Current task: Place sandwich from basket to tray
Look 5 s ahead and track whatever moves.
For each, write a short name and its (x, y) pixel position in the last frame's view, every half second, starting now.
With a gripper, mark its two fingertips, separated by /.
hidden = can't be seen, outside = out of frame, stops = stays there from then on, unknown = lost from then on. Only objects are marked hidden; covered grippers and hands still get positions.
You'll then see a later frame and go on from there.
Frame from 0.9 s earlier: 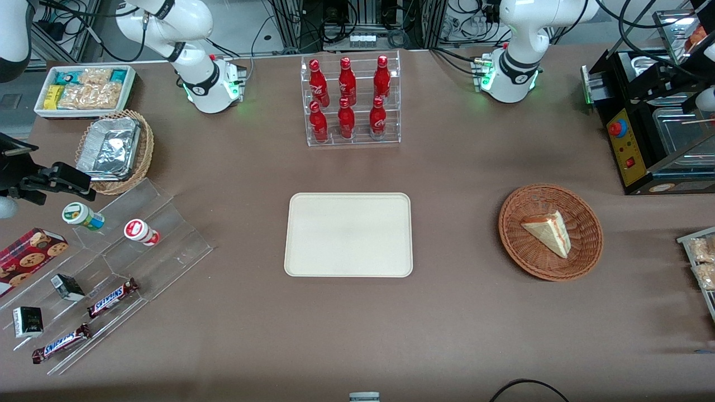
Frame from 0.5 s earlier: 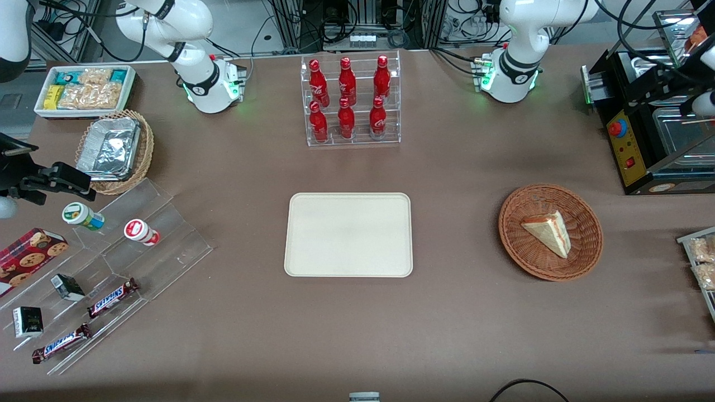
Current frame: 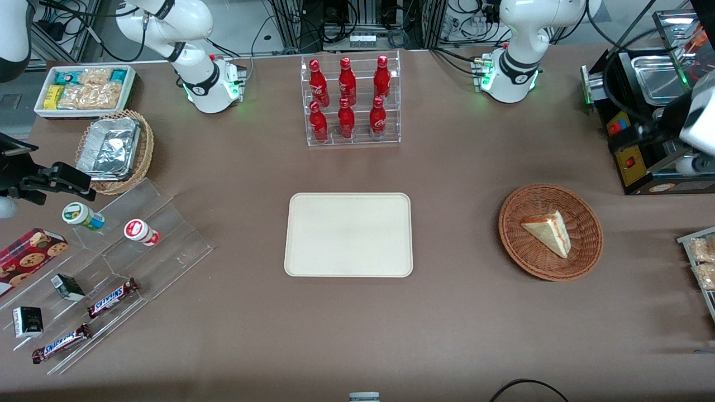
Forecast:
triangular sandwich: (549, 232) (549, 232) (549, 232) (549, 232) (549, 232) (549, 232) (553, 227) (536, 208) (500, 203) (445, 213) (389, 226)
gripper: (612, 150)/(655, 140) (587, 192)/(617, 171) (566, 212)/(587, 189) (553, 225)/(571, 201) (546, 228)/(563, 206) (544, 228)/(557, 211) (552, 219)/(558, 212) (543, 194)/(548, 190) (497, 183)/(503, 180) (439, 197)/(446, 195) (387, 206)/(393, 206)

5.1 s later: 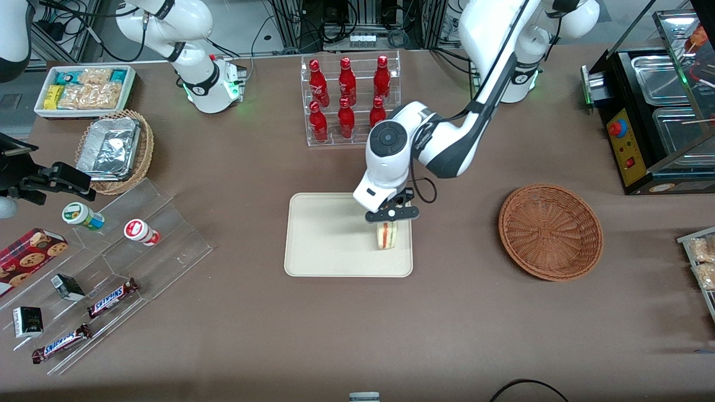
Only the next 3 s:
gripper: (384, 209)/(390, 208) (379, 215)/(385, 214) (376, 218)/(387, 217) (369, 221)/(400, 215) (411, 193)/(447, 181) (467, 166)/(505, 147) (549, 143)/(591, 124)

